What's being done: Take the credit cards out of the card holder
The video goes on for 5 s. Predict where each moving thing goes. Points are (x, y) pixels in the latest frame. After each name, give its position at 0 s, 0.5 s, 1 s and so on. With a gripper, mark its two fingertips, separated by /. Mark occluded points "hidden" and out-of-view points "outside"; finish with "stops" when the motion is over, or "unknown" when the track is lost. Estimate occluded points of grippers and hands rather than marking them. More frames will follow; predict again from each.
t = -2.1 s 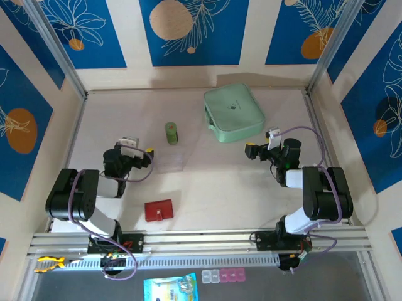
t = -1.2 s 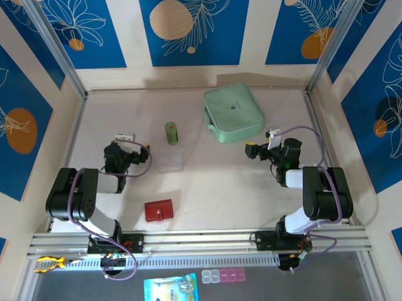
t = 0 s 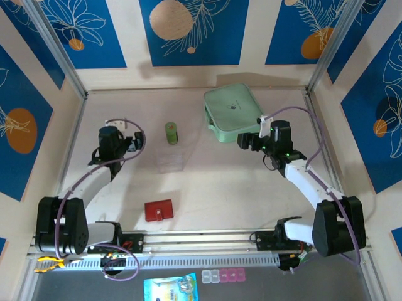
clear plastic tray: (170, 162) (170, 162) (170, 162) (171, 162) (179, 157) (199, 148) stops
robot's left gripper: (118, 133)/(139, 131) (129, 155)/(147, 149) (130, 160)/(148, 152) (131, 163)/(149, 156) (131, 163)/(149, 156) (133, 166)/(151, 159) (136, 168)/(153, 161) (138, 168)/(155, 160) (148, 179)/(167, 175) (148, 197)/(169, 195) (145, 203)/(167, 201)
robot's right gripper: (247, 132)/(265, 132) (212, 145)/(224, 146) (184, 149)/(191, 149) (184, 153)/(189, 153) (194, 151)/(195, 151) (218, 143)/(220, 143) (215, 144)/(217, 144) (213, 144)/(218, 144) (206, 146)/(214, 146) (211, 152)/(219, 152) (214, 153)/(224, 154)

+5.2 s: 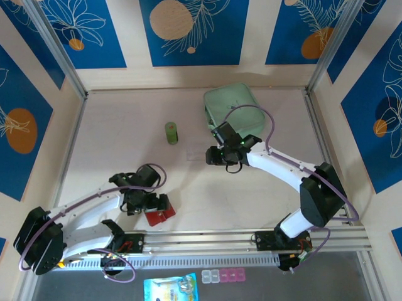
red card holder: (160, 213) (172, 206) (185, 200) (194, 195) (197, 194) (197, 194) (192, 192) (185, 188) (187, 187) (190, 187) (192, 187)
robot's left gripper: (141, 208)/(164, 205) (149, 217)/(170, 211) (163, 214)/(184, 206) (185, 191)/(206, 187) (187, 179)/(205, 190) (193, 182)/(208, 196) (189, 181)/(203, 192) (177, 180)/(194, 183) (178, 181)/(196, 177) (184, 186)/(198, 181) (174, 183)/(186, 177)
robot's right gripper: (215, 153)/(225, 154) (216, 155)/(226, 156) (219, 154)/(229, 155) (226, 151)/(236, 153) (243, 147)/(253, 149) (250, 149)/(260, 152) (249, 149)/(260, 153) (247, 151)/(258, 154) (245, 150)/(255, 153) (235, 154)/(245, 156) (211, 165)/(221, 166)

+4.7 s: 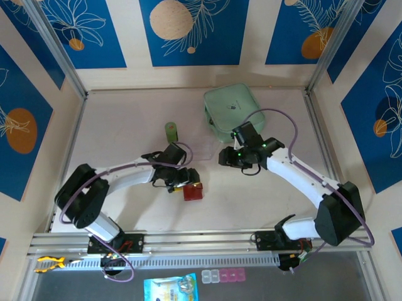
robot's left gripper: (182, 186)/(197, 180) (170, 182)/(178, 177) (171, 182)/(174, 180) (174, 181)/(176, 180) (184, 184)/(185, 183) (189, 186)/(190, 186) (189, 187)/(190, 186) (188, 186)/(190, 184) (187, 185)/(189, 184) (187, 185)/(189, 183) (181, 178)/(184, 176)
robot's right gripper: (227, 156)/(237, 158) (200, 170)/(210, 170) (195, 178)/(203, 177) (196, 180)/(201, 179) (198, 179)/(198, 179) (200, 178)/(200, 178) (210, 175)/(212, 175) (207, 175)/(211, 175) (207, 179)/(211, 179) (207, 180)/(209, 180) (216, 174)/(217, 174)

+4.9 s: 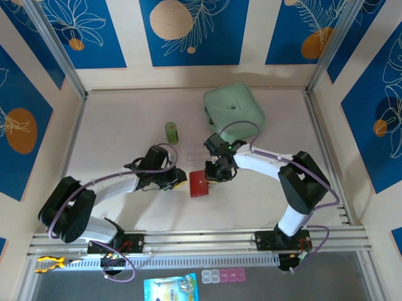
red card holder: (199, 184) (193, 184) (186, 184) (192, 185) (198, 186) stops
gold credit card: hidden hidden (182, 185) (187, 185) (191, 186) stops
robot's left gripper: (183, 180)/(186, 178) (174, 175)/(178, 172) (172, 177)/(176, 174) (176, 185)/(178, 184) (181, 187)/(183, 186) (180, 183)/(182, 182) (181, 182)/(182, 181) (180, 187)/(181, 187) (180, 187)/(181, 187) (182, 182)/(183, 181) (185, 180)/(186, 180)
robot's right gripper: (214, 175)/(215, 175) (207, 169)/(208, 169) (202, 170)/(203, 170) (217, 176)/(218, 176) (224, 179)/(225, 179) (223, 176)/(228, 176) (209, 166)/(215, 165) (207, 178)/(223, 176) (209, 183)/(228, 180) (210, 182)/(227, 180) (196, 172)/(210, 173)

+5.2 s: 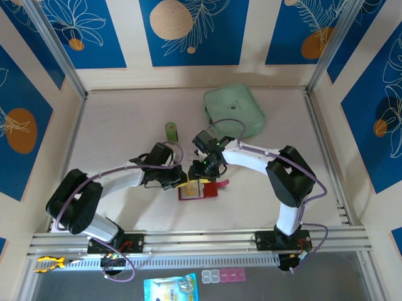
robot's left gripper: (187, 181)/(188, 181) (188, 187)/(188, 187) (188, 187)/(188, 187) (184, 187)/(186, 186) (181, 186)/(183, 185) (180, 188)/(182, 187) (180, 188)/(182, 188) (180, 188)/(182, 188) (181, 186)/(182, 186) (186, 185)/(186, 185) (185, 187)/(186, 186)

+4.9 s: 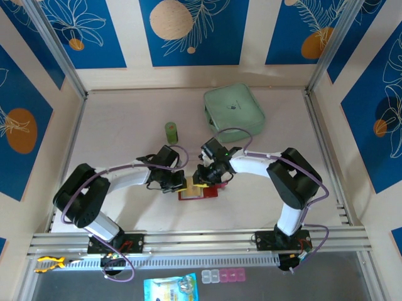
gold credit card: (193, 186) (195, 186) (195, 186) (196, 186) (197, 185) (199, 185) (201, 184) (207, 179) (209, 159) (202, 143) (201, 147)
robot's left gripper: (185, 187)/(186, 186) (185, 187)/(186, 186) (186, 184)/(187, 184) (190, 185)/(190, 185) (189, 187)/(189, 187) (189, 187)/(189, 187) (188, 186)/(189, 186) (189, 182)/(190, 182) (180, 184)/(183, 183) (171, 181)/(175, 179) (164, 183)/(168, 181)
robot's right gripper: (198, 179)/(202, 180) (200, 179)/(204, 180) (202, 178)/(208, 180) (203, 179)/(207, 180) (201, 181)/(204, 182) (202, 181)/(203, 182) (209, 178)/(209, 178) (215, 171)/(215, 171) (217, 153)/(217, 153) (210, 137)/(210, 137) (207, 140)/(207, 140)

